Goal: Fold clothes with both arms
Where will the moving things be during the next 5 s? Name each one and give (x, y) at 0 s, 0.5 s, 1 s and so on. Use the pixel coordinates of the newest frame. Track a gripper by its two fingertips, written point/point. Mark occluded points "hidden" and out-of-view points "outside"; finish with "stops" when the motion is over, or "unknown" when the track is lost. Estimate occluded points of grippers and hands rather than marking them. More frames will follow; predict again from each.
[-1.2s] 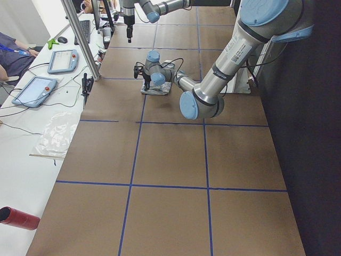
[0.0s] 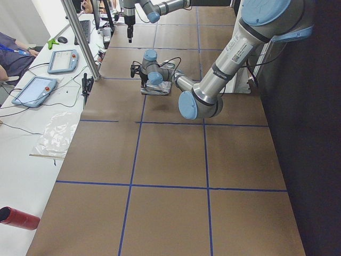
robot's left gripper: (140, 87)/(140, 87) (136, 88)/(136, 88) (132, 92)/(133, 86) (123, 98)/(126, 88) (125, 109)/(131, 99) (118, 148)/(130, 135) (132, 190)/(143, 172) (135, 198)/(145, 180) (142, 201)/(150, 182) (144, 199)/(151, 179) (146, 198)/(150, 178)
robot's right gripper: (131, 43)/(132, 38) (132, 43)/(133, 38) (132, 42)/(133, 37) (134, 33)/(135, 28) (144, 16)/(143, 11) (161, 1)/outside outside (172, 1)/outside (167, 6)/(167, 3) stops

